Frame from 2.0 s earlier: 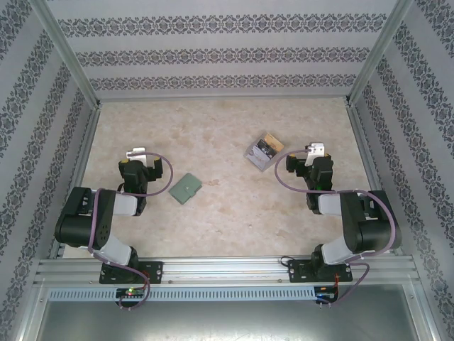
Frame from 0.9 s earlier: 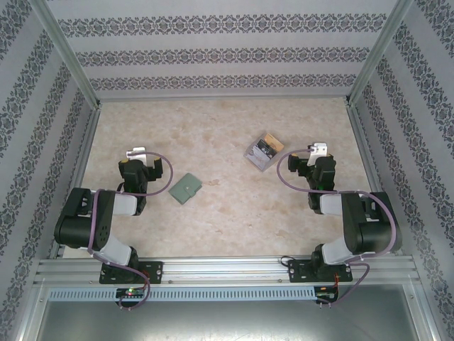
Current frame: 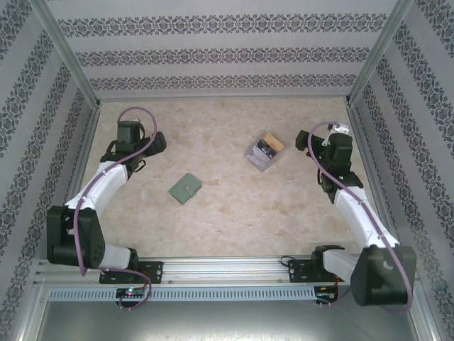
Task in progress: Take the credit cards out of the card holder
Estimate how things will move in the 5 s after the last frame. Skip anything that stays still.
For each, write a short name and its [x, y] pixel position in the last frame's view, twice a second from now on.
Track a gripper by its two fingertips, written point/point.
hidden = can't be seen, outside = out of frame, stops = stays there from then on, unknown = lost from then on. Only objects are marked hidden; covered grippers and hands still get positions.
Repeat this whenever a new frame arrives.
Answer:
green card holder: [185, 188] [185, 188] [185, 188] [193, 186] [200, 184] [205, 183] [205, 182] [206, 181] [208, 178] [209, 175] [210, 175]
robot's left gripper: [137, 145]/[160, 137] [156, 175]/[175, 166] [169, 189]/[185, 181] [183, 193]/[199, 187] [197, 189]/[210, 184] [192, 187]/[200, 182] [195, 186]/[202, 181] [201, 184]/[207, 178] [205, 178]/[206, 177] stops
robot's right gripper: [304, 131]/[327, 140] [234, 152]/[256, 153] [219, 156]/[239, 159] [217, 155]/[237, 159] [223, 164]/[240, 167] [210, 175]/[218, 175] [212, 181]/[217, 181] [213, 180]/[218, 181] [216, 176]/[223, 177] [209, 166]/[215, 167] [208, 172]/[214, 172]

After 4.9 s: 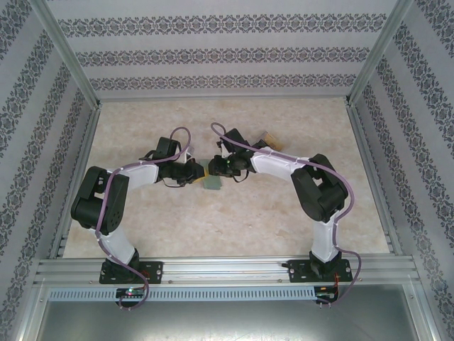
robot's left gripper: [206, 176]/[208, 175] [207, 176]/[208, 175] [207, 177]/[208, 176] [201, 178]/[208, 174] [173, 169]/[194, 161] [147, 175]/[168, 164] [146, 181]/[165, 168] [159, 180]/[175, 168] [186, 178]/[196, 170] [221, 169]/[223, 168] [225, 173]/[225, 172]
robot's right gripper: [208, 171]/[214, 172] [210, 172]/[214, 172] [222, 171]/[222, 171] [220, 172]/[227, 173] [217, 172]/[221, 172] [222, 158]/[223, 158] [204, 158]/[204, 158] [223, 160]/[223, 160] [239, 172]/[240, 172] [239, 172]/[239, 172] [232, 167]/[237, 168]

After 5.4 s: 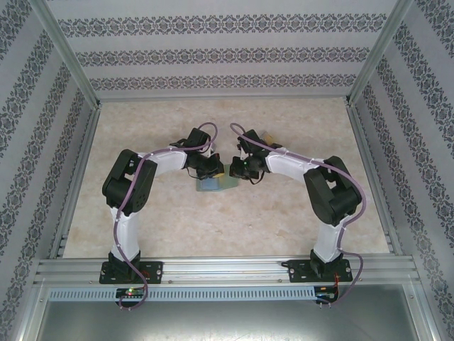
robot's left gripper: [225, 173]/[225, 173] [207, 166]/[214, 162] [202, 175]/[211, 171] [202, 178]/[210, 174] [204, 179]/[213, 175] [208, 179]/[215, 175] [218, 173]/[224, 169] [223, 170]/[228, 167] [198, 163]/[205, 158] [199, 175]/[206, 170] [201, 175]/[208, 170]
robot's right gripper: [230, 173]/[233, 174] [229, 177]/[233, 178] [228, 178]/[232, 179] [228, 178]/[232, 179] [228, 178]/[231, 179] [228, 178]/[231, 179] [228, 176]/[231, 177] [232, 168]/[234, 169] [215, 168]/[220, 168] [214, 178]/[221, 179] [216, 178]/[223, 179]

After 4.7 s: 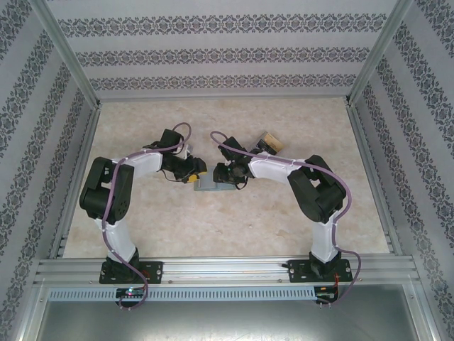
robot's left gripper: [200, 177]/[208, 172] [202, 177]/[209, 172] [201, 178]/[209, 173] [201, 177]/[209, 173] [205, 177]/[210, 175] [209, 175]/[215, 172] [220, 170]/[228, 165] [212, 167]/[222, 162] [207, 174]/[213, 170] [210, 175]/[216, 171] [213, 176]/[220, 173]
robot's right gripper: [215, 178]/[223, 178] [216, 178]/[223, 179] [216, 178]/[223, 179] [216, 178]/[223, 179] [216, 178]/[223, 179] [220, 172]/[228, 173] [232, 166]/[245, 168] [229, 171]/[236, 172] [222, 169]/[227, 169] [222, 172]/[229, 173] [223, 172]/[229, 173]

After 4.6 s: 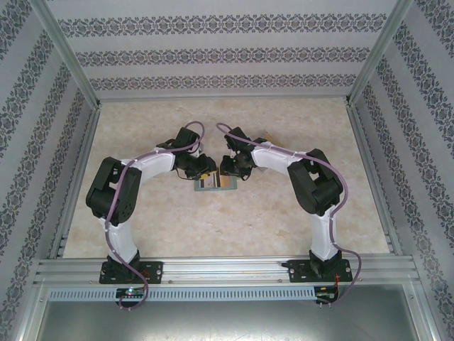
orange credit card: [222, 177] [223, 176] [223, 176] [223, 173] [218, 162] [213, 150] [213, 141] [214, 137] [239, 135] [275, 132] [277, 131]
robot's left gripper: [211, 174]/[217, 170] [214, 176]/[220, 173] [218, 175]/[223, 173] [220, 172]/[220, 172] [207, 163]/[207, 162] [206, 147]/[206, 147] [208, 137]/[208, 137] [205, 135]/[206, 134] [175, 146]/[193, 135] [159, 149]/[180, 139] [160, 151]/[180, 141]
robot's right gripper: [222, 172]/[229, 173] [223, 173]/[229, 173] [224, 173]/[229, 174] [224, 173]/[229, 174] [223, 169]/[231, 170] [219, 147]/[228, 152] [213, 131]/[217, 138] [214, 130]/[214, 130] [242, 123]/[242, 123] [275, 124]/[275, 124] [275, 127]/[276, 127]

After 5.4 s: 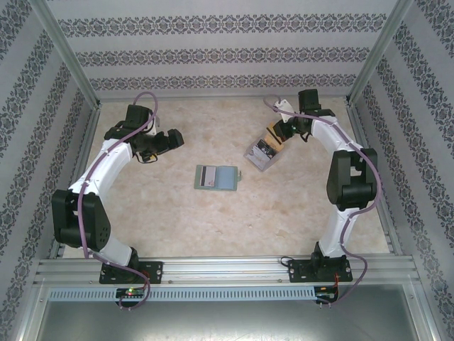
orange credit card: [277, 133] [275, 139] [274, 141] hidden [272, 142] stops
robot's left gripper: [160, 151]/[181, 142] [162, 151]/[182, 142] [162, 153]/[183, 144] [162, 157]/[182, 147] [161, 161]/[181, 151] [162, 162]/[182, 152] [166, 164]/[184, 154] [189, 174]/[201, 167] [204, 177]/[209, 174] stops
robot's right gripper: [274, 128]/[274, 128] [271, 132]/[273, 131] [266, 132]/[273, 128] [217, 163]/[228, 160] [206, 174]/[214, 175] [208, 177]/[217, 179] [208, 177]/[217, 178] [210, 175]/[218, 176] [214, 173]/[218, 175] stops

